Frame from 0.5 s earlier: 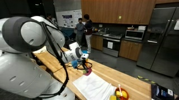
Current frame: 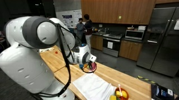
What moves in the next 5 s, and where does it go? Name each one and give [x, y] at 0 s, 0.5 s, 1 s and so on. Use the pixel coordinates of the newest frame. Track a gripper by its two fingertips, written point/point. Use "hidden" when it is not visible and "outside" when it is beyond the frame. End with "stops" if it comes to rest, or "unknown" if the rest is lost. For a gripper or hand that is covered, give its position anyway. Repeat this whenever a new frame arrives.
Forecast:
pink bowl: [92, 67] [91, 68] [91, 70] [91, 71] [91, 71] [93, 72] [94, 72] [91, 72] stops
green ball: [89, 67] [89, 68] [89, 69] [89, 70] [89, 71] [91, 72] [93, 72] [90, 72] stops
gripper: [92, 69]/[92, 69] [89, 71]/[89, 71] [91, 73]/[91, 73] [90, 72]/[90, 72] [89, 72]/[89, 72] [94, 76]/[94, 76] [96, 75]/[96, 75] [93, 74]/[93, 74] [94, 74]/[93, 74] [94, 74]/[93, 74] [98, 75]/[95, 72]

